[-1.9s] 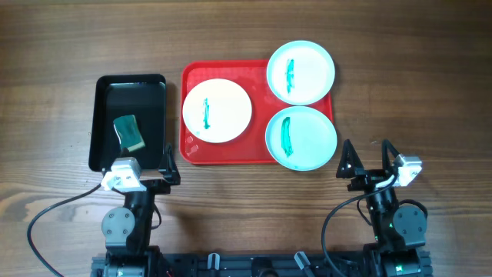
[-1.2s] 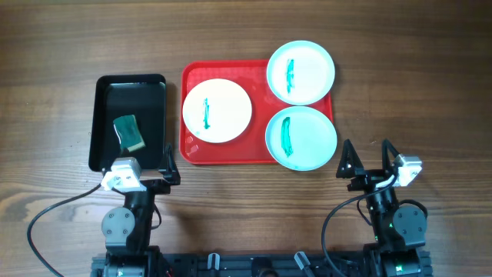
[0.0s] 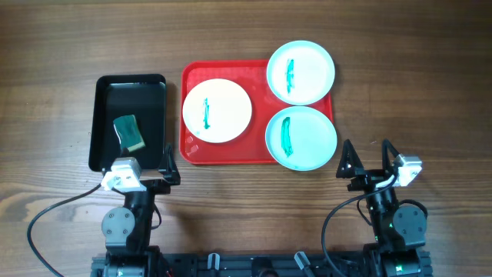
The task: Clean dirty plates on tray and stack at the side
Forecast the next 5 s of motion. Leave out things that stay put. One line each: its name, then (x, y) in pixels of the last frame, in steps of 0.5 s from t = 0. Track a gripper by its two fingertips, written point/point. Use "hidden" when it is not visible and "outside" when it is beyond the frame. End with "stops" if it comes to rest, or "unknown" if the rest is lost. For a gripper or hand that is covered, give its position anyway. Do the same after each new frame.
robot's left gripper: (127, 148)/(166, 144) (127, 148)/(166, 144) (127, 148)/(166, 144) (128, 148)/(167, 144) (125, 148)/(164, 144) (109, 126)/(153, 117) (126, 105)/(166, 94) (115, 117)/(152, 97) (112, 118)/(149, 98) (115, 120)/(146, 102) (128, 127)/(141, 120)
robot's right gripper: (347, 140)/(384, 140) (347, 140)/(384, 140) (348, 140)/(384, 140) (347, 140)/(384, 140) (352, 137)/(396, 132) (342, 100)/(388, 91) (318, 80)/(357, 74) (264, 82)/(284, 80) (244, 108)/(255, 108) (248, 108)/(249, 108) (248, 108)/(249, 108)

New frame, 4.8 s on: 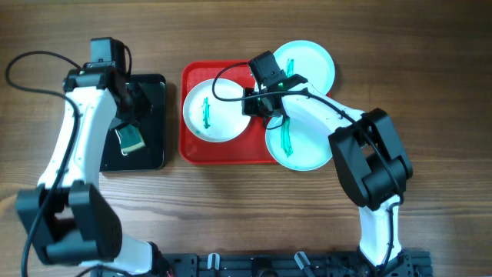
green and yellow sponge: (129, 133) (129, 134) (130, 136) (130, 135) (138, 120) (182, 105) (201, 112) (218, 118) (204, 122) (209, 108) (213, 108)
robot's left gripper: (127, 119)/(142, 111) (120, 130)/(134, 123) (125, 137)/(138, 131) (131, 136)/(131, 136) (131, 116)/(131, 116) (191, 92)/(191, 92) (203, 106)/(203, 106) (226, 116)/(226, 116) (195, 116)/(195, 116) (223, 117)/(223, 117) (200, 105)/(201, 105)

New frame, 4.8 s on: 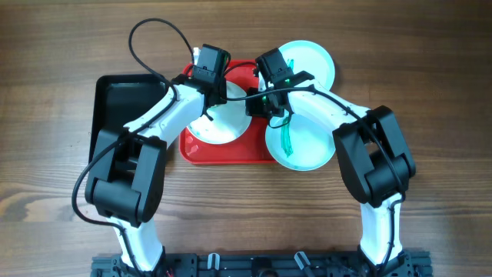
green and yellow sponge: (216, 97) (208, 125) (211, 109) (211, 129) (210, 127) (210, 126) (216, 123) (226, 111) (212, 115) (209, 129) (187, 114)
robot's left gripper: (207, 91)/(207, 91) (213, 122)/(213, 122) (202, 107)/(202, 107) (216, 127)/(216, 127) (238, 107)/(238, 107) (203, 111)/(203, 111) (220, 123)/(220, 123) (228, 95)/(229, 95) (199, 120)/(199, 120) (231, 127)/(231, 127) (208, 82)/(209, 82)

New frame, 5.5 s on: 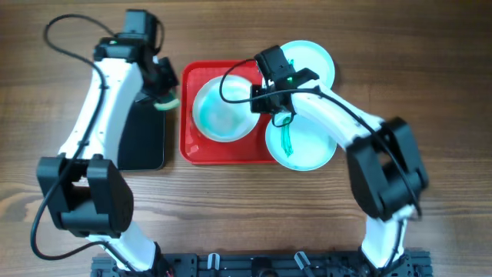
green and yellow sponge: (165, 99) (156, 100) stops
white plate: (226, 108) (236, 68) (238, 52) (241, 52) (244, 82) (302, 90) (360, 98) (380, 104) stops
light blue plate: (301, 138) (301, 138) (301, 138) (301, 138) (301, 138) (301, 138) (301, 138) (301, 138) (301, 138) (297, 138) (275, 138)
robot's left gripper: (162, 91)/(162, 91) (149, 93)/(149, 93) stops
robot's right gripper: (259, 101)/(259, 101) (268, 69)/(268, 69) (258, 53)/(259, 53) (259, 52)/(259, 52) (261, 78)/(261, 78) (387, 60)/(388, 60) (423, 104)/(423, 104) (403, 121)/(417, 132) (372, 114)/(388, 121) (326, 138)/(333, 139) (324, 140)/(324, 140)

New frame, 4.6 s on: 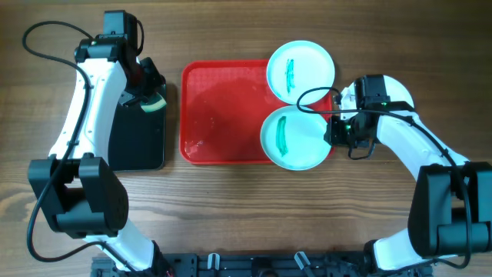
green and yellow sponge: (152, 101) (152, 101) (160, 97) (169, 92) (217, 97) (211, 109) (214, 117) (218, 125) (217, 101) (242, 116) (240, 98)
light blue plate: (296, 138) (270, 138) (251, 129) (233, 116) (232, 116) (231, 117) (228, 117) (226, 116) (224, 106) (228, 106) (222, 96)
robot's left gripper: (149, 93)/(149, 93) (149, 93)/(149, 93) (149, 92)/(149, 92) (169, 84)/(169, 84) (219, 92)/(219, 92) (213, 102)/(213, 102) (228, 116)/(228, 116) (217, 123)/(217, 123) (214, 93)/(214, 93) (249, 113)/(249, 113) (233, 91)/(233, 91)
robot's right gripper: (326, 138)/(331, 139) (314, 137)/(314, 137) (278, 109)/(278, 109) (265, 119)/(266, 119) (264, 120)/(265, 120) (263, 120)/(264, 120) (263, 120)/(263, 120) (259, 120)/(260, 120) stops

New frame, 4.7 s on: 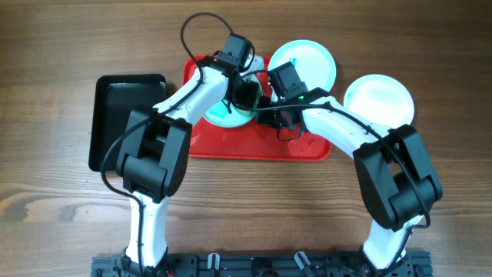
green and yellow sponge: (246, 101) (237, 95) (234, 105) (235, 105) (233, 109) (216, 104) (209, 121) (228, 115) (223, 101) (205, 118) (229, 116)
light blue plate: (230, 98) (218, 95) (218, 105) (217, 106) (218, 109) (219, 109) (220, 114) (223, 108) stops
robot's left gripper: (248, 96)/(248, 96) (232, 93)/(232, 93) (233, 103)/(233, 103) (233, 103)/(233, 103) (231, 108)/(231, 108) (215, 98)/(215, 98) (207, 120)/(207, 120) (232, 111)/(232, 111) (220, 96)/(220, 96) (201, 112)/(201, 112) (239, 121)/(239, 121)
robot's right gripper: (260, 118)/(260, 118) (260, 118)/(260, 118) (246, 100)/(258, 102) (247, 101)/(250, 102) (250, 113)/(251, 113) (252, 116)/(252, 116) stops

